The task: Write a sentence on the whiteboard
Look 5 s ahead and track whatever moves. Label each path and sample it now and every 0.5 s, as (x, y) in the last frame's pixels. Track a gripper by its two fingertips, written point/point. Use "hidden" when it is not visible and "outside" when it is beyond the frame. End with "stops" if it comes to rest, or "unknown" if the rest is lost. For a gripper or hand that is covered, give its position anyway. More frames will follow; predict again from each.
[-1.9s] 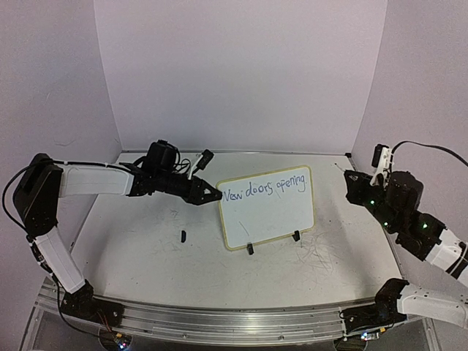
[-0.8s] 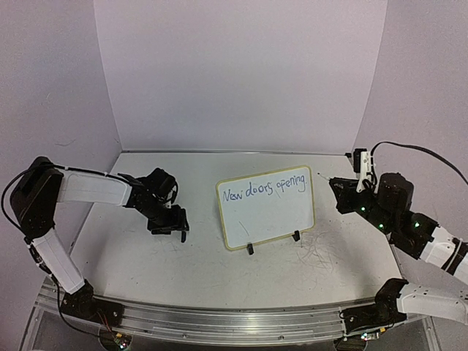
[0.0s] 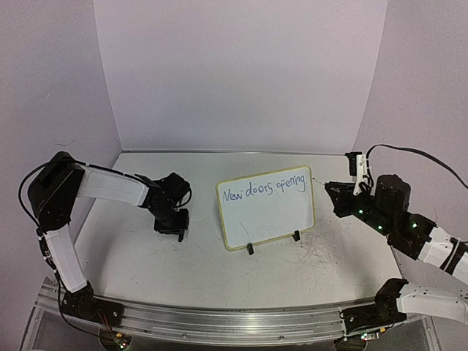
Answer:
white marker pen: (332, 187) (327, 189) (326, 190) (325, 191) (329, 187) (330, 188) (330, 189) (329, 189) (323, 191) (294, 201) (265, 211)
dark blue marker cap: (181, 236) (173, 241) (175, 246) (176, 250) (176, 252) (176, 252) (176, 252) (175, 252) (177, 250) (189, 242) (201, 234)
robot's left gripper: (180, 232)/(182, 232) (170, 238)/(172, 236) (167, 251)/(175, 236) (153, 224)/(174, 223) (172, 225)/(178, 250) (175, 242)/(173, 263) (179, 244)/(177, 255) (175, 245)/(175, 257) (173, 249)/(174, 256) (181, 236)/(182, 238) (209, 228)/(209, 231)
robot's right gripper: (327, 185)/(329, 185) (322, 187)/(324, 187) (319, 189)/(321, 189) (319, 190)/(321, 189) (327, 184)/(329, 184) (325, 187)/(327, 186) (325, 188)/(327, 188) (325, 188)/(327, 188) (325, 189)/(327, 188) (315, 193)/(317, 192) (264, 195)/(264, 194)

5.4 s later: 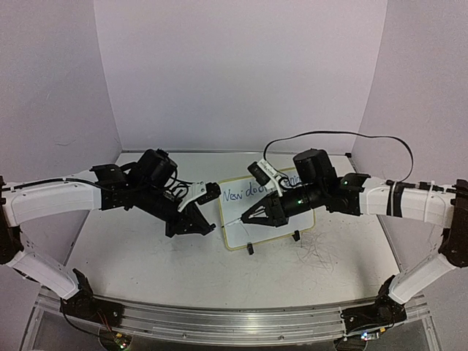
white marker pen: (244, 219) (241, 219) (238, 219) (234, 220) (229, 224) (223, 227) (220, 230) (218, 233) (245, 252) (270, 267) (276, 269)
dark blue marker cap: (210, 228) (210, 229) (210, 230) (210, 231) (208, 234) (205, 235) (202, 236) (199, 238) (227, 258) (252, 273) (258, 273)
robot's left gripper: (208, 228)/(209, 231) (209, 228)/(209, 231) (209, 229)/(209, 231) (209, 230)/(209, 233) (208, 233)/(208, 236) (204, 234)/(205, 237) (200, 236)/(201, 239) (200, 236)/(200, 239) (200, 205)/(208, 231) (189, 172)/(213, 197) (148, 123)/(181, 131)
robot's right gripper: (243, 219)/(244, 218) (238, 216)/(239, 215) (236, 219)/(237, 218) (232, 221)/(233, 221) (225, 227)/(226, 226) (217, 230)/(218, 229) (212, 232)/(214, 232) (212, 233)/(213, 234) (251, 246)/(252, 246) (269, 262)/(276, 266) (319, 158)/(344, 166)

